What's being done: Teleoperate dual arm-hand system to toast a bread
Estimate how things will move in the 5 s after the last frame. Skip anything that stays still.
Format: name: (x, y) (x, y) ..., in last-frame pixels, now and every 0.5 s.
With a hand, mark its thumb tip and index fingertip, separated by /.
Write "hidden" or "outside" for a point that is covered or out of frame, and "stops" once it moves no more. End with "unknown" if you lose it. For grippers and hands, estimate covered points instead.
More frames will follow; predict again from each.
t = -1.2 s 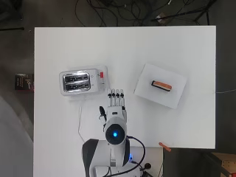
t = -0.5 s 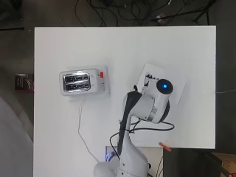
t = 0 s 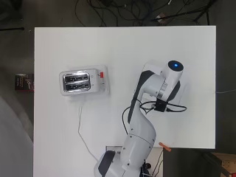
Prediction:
orange-crusted bread slice: hidden hidden hidden (135, 81) (88, 77) (74, 78) (76, 79) (77, 79) stops
five-fingered robot hand: (157, 87)/(161, 80) (154, 86)/(158, 79) (151, 84)/(155, 77) (130, 83)/(133, 75) (83, 80)/(84, 72) (70, 81)/(69, 74) (71, 80)/(74, 63) (89, 76)/(100, 58) (101, 74)/(114, 61) (101, 74)/(115, 65) (100, 72)/(115, 61)

